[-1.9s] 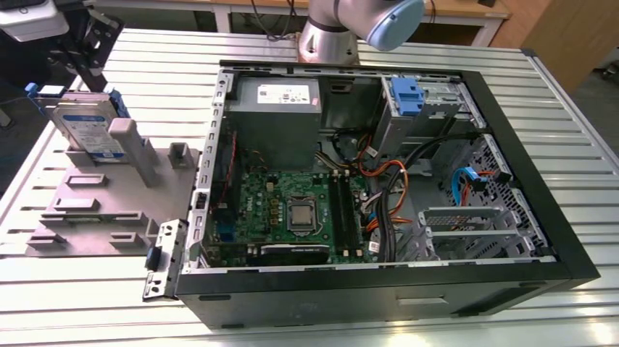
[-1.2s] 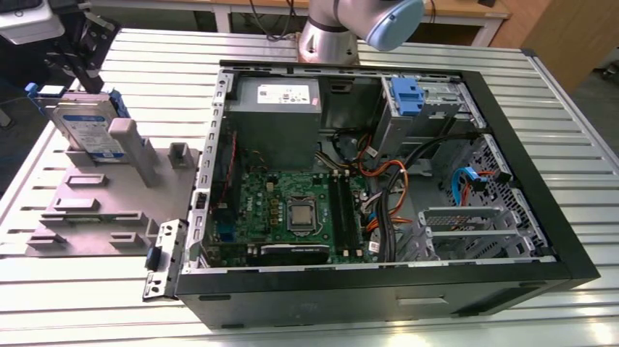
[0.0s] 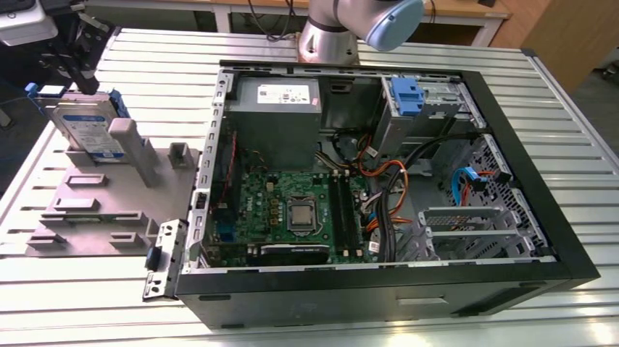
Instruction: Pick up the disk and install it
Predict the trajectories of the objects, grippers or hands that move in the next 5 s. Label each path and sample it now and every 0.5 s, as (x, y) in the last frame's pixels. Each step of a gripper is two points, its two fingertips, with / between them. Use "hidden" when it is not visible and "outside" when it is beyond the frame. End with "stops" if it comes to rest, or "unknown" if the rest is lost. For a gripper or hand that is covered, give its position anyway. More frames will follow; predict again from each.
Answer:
black robot gripper: (90, 93)/(93, 79) (90, 93)/(93, 79) (89, 93)/(92, 79) (87, 93)/(90, 78) (83, 93)/(86, 79) (79, 94)/(81, 79) (75, 94)/(78, 80) stops

